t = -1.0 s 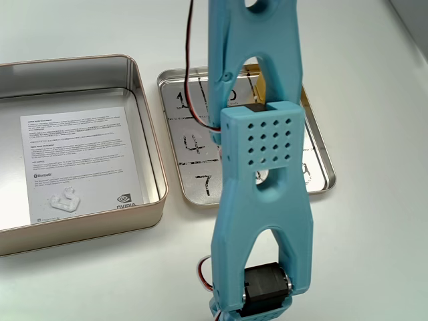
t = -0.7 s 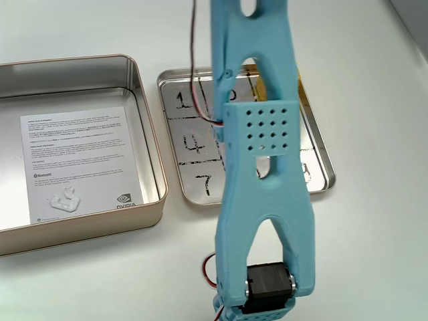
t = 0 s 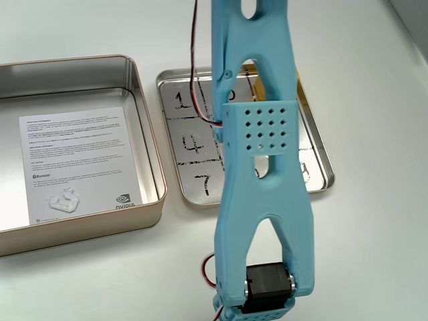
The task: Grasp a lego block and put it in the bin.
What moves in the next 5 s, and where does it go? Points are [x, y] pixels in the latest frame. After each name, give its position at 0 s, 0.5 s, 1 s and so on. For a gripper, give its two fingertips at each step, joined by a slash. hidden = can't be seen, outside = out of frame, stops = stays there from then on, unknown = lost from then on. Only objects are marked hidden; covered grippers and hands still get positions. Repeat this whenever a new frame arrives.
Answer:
yellow block: [277, 82] [277, 82] [277, 82] [277, 82] [277, 82] [277, 82] [277, 82] [277, 84] [277, 86] [276, 51] [215, 20]
light blue gripper: outside outside [299, 43]/[302, 7] [289, 72]/[292, 32] [285, 92]/[288, 52] [283, 100]/[286, 60] [281, 101]/[283, 62] [280, 102]/[280, 70] [280, 102]/[278, 73] [280, 68]/[278, 38] [220, 36]/[215, 10]

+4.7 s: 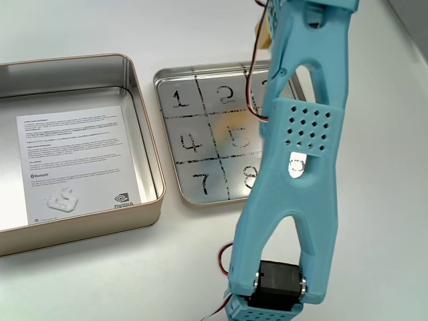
yellow block: [276, 28] [174, 14] [90, 9] [81, 39] [71, 69] [60, 92] [54, 106] stops
light blue gripper: [280, 45]/[278, 15] [181, 30]/[173, 7] [101, 24]/[87, 5] [92, 54]/[78, 32] [83, 84]/[68, 59] [95, 97]/[69, 62] [145, 65]/[118, 21] outside outside outside outside

